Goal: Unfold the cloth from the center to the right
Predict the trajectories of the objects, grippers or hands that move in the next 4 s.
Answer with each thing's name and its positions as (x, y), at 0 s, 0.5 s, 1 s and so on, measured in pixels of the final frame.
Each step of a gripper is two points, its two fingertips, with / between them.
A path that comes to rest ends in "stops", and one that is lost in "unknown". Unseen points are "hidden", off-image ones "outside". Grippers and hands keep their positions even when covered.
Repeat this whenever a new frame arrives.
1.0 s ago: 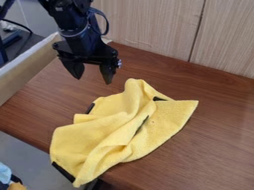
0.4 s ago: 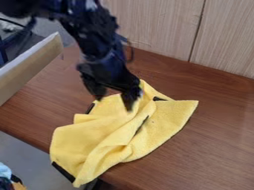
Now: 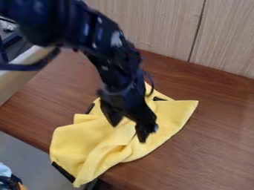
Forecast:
yellow cloth: (118, 130) (118, 130) (118, 130) (119, 131) (124, 133) (131, 137) (137, 141) (141, 143) (142, 144)
black robot gripper: (114, 127)/(142, 142) (113, 133)/(133, 145) (112, 139)/(123, 148) (116, 137)/(124, 143) (133, 135)/(140, 142) (157, 149)/(165, 156) (167, 175)/(176, 183) (168, 182)/(184, 189) (165, 177)/(190, 189)

